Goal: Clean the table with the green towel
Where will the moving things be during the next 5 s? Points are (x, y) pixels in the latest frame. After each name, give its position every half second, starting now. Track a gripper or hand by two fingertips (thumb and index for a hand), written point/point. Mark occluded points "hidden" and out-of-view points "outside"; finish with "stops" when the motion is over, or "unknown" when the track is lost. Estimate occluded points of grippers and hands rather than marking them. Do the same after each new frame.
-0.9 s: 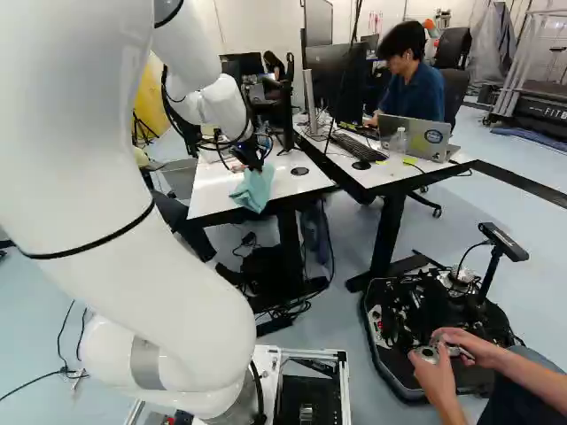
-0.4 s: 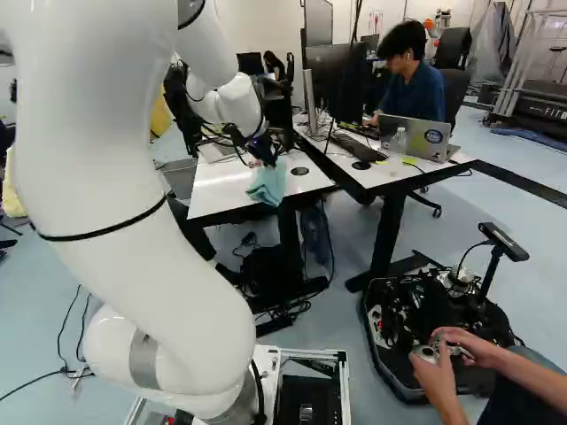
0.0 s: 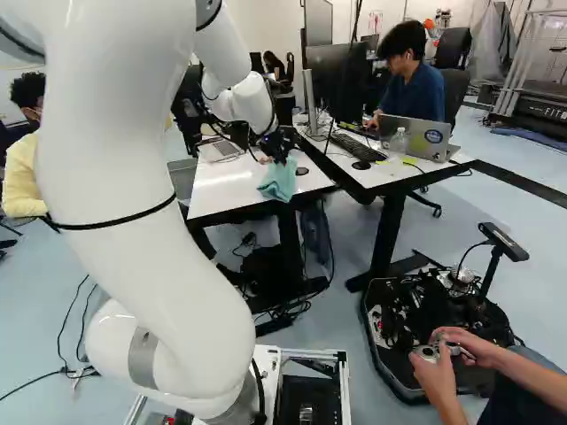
green towel: (279, 180) (290, 175) (292, 174) stops
hand on the left: (441, 341)/(411, 352) (439, 342)/(411, 352) (439, 344)/(411, 352) (440, 345)/(410, 352) (441, 345)/(411, 348) (435, 341)/(412, 344) (431, 340)/(411, 343) stops
robot's right gripper: (282, 174)/(284, 174) (291, 170)/(293, 170) (296, 166)/(298, 166) (294, 166)/(301, 166) (282, 164)/(313, 163) (282, 164)/(313, 163) (281, 164)/(312, 163) (280, 165)/(311, 164) (280, 165)/(311, 164) (278, 166)/(310, 165) (274, 168)/(306, 167)

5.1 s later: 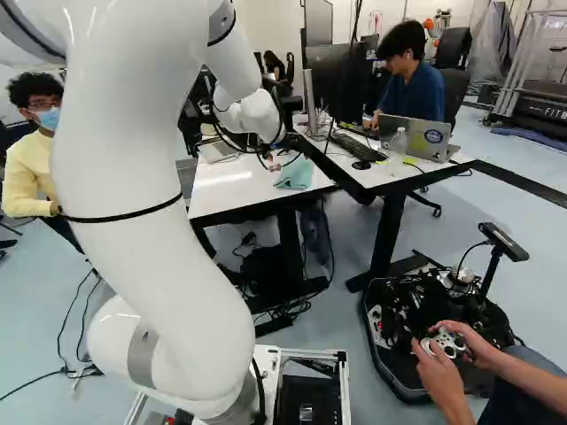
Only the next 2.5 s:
hand on the left: (432, 341)/(414, 339) (432, 341)/(414, 339) (431, 341)/(414, 339) (431, 342)/(414, 339) (433, 341)/(413, 339) (478, 330)/(438, 333)
robot's right gripper: (273, 169)/(305, 168) (266, 174)/(299, 173) (257, 182)/(292, 182) (250, 191)/(287, 191) (245, 199)/(283, 199) (242, 203)/(281, 203)

